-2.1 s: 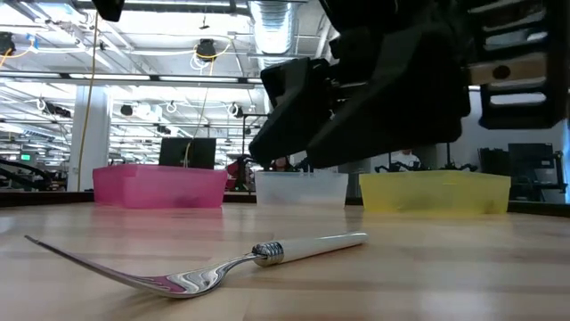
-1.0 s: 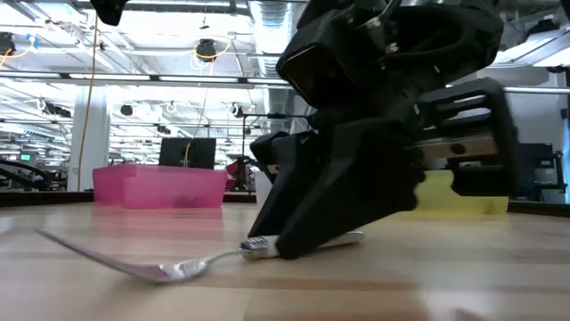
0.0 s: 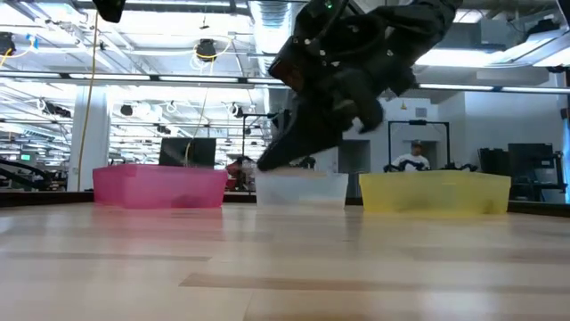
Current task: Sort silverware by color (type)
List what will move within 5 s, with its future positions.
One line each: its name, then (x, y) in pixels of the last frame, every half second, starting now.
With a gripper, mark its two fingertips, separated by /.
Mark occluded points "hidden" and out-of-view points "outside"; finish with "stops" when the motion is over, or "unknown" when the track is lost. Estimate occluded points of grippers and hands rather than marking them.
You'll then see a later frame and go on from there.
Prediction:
fork with white handle: (246, 170) (262, 154) (279, 137) (290, 135) (295, 154) (300, 172) hidden hidden hidden hidden hidden
robot's left gripper: outside outside outside outside outside outside outside outside outside (123, 7)/outside (133, 1)/outside
robot's right gripper: (263, 169)/(260, 170) (265, 124)/(265, 126) (280, 129)/(281, 130) (298, 139)/(299, 139) (303, 161)/(305, 162) (307, 173)/(308, 173) (307, 173)/(309, 174) (306, 172)/(309, 173) (319, 110)/(321, 112) (409, 10)/(409, 15) outside/(448, 2)

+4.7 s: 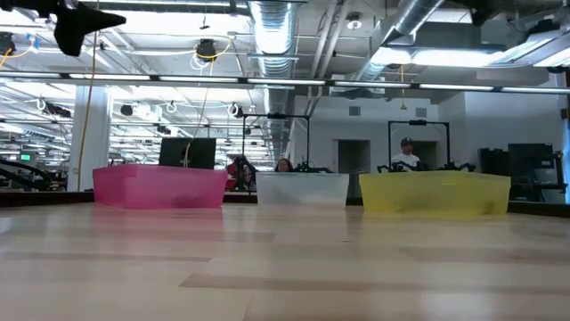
robot's left gripper: (124, 19)/outside (136, 15)/outside (132, 24)/outside (136, 60)/(121, 37) (135, 75)/(121, 57) (135, 56)/(119, 34) (134, 63)/(119, 44) (137, 69)/(127, 52) stops
robot's right gripper: outside (459, 14)/(452, 25) (451, 55)/(444, 64) (449, 85)/(443, 91) (449, 93)/(443, 97) (437, 96)/(436, 100) (436, 106)/(435, 109) stops

